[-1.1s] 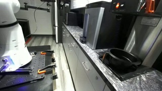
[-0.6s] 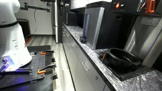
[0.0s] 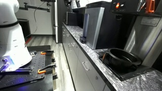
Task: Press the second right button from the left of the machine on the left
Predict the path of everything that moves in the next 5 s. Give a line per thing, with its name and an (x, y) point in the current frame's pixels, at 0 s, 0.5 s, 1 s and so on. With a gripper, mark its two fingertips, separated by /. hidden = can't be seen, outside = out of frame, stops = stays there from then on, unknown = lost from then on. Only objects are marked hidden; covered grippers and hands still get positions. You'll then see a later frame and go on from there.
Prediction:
gripper: (79, 8)/(72, 12) (87, 2)/(79, 7) (87, 2)/(79, 6) (85, 3)/(78, 7) (80, 6)/(77, 8) (79, 5)/(79, 5) (83, 5)/(83, 5) (85, 6)/(85, 6) (87, 6)/(87, 7) stops

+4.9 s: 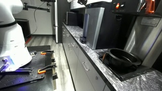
gripper: (87, 7)/(87, 7) (87, 7)/(87, 7) (87, 7)/(87, 7) (87, 6)/(87, 7) (87, 6)/(87, 7) (84, 8)/(84, 8) (79, 12)/(79, 12) (77, 13)/(77, 13) (77, 14)/(76, 14) (77, 14)/(75, 14) (78, 13)/(74, 14)

